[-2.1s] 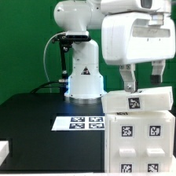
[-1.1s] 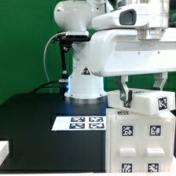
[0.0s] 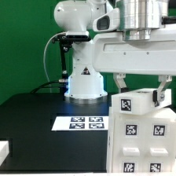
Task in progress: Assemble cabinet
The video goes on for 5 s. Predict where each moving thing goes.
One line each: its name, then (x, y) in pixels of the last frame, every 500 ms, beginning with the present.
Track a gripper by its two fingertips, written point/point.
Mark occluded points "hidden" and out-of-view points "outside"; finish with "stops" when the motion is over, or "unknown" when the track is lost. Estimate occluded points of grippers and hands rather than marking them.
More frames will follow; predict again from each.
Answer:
gripper: (127, 97)/(155, 99) (131, 97)/(140, 102) (137, 96)/(137, 102) (143, 96)/(133, 102) (145, 84)/(145, 89) (138, 81)/(165, 80) (130, 85)/(174, 79) (125, 86)/(165, 82) (125, 90)/(156, 85) (127, 96)/(155, 90) (126, 101)/(155, 95)

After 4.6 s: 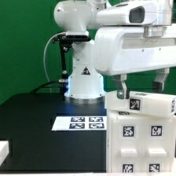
white cabinet top with markers: (141, 103) (142, 104) (143, 104) (141, 104) (139, 105) (142, 105) (142, 105) (138, 105) stops
white cabinet body with doors: (141, 144) (141, 144) (141, 144) (142, 144) (142, 144) (142, 144) (143, 143) (139, 143) stops
gripper: (126, 97)/(155, 91) (125, 101)/(155, 95) (127, 99)/(153, 97) (126, 98)/(156, 99) (129, 98)/(153, 101) (137, 97)/(147, 102) (145, 97)/(139, 103) (151, 97)/(143, 102) (143, 91)/(150, 95) (136, 89)/(163, 90) (123, 90)/(167, 87)

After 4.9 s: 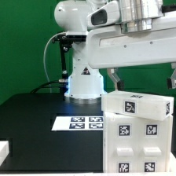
gripper: (124, 89)/(167, 87) (122, 90)/(166, 86) (125, 92)/(159, 85) (120, 105)/(149, 97) (124, 107)/(147, 102) (121, 105)/(150, 104) (126, 103)/(152, 106) (133, 102)/(147, 108) (144, 105)/(143, 111) (145, 97)/(146, 104) (147, 85)/(150, 90)

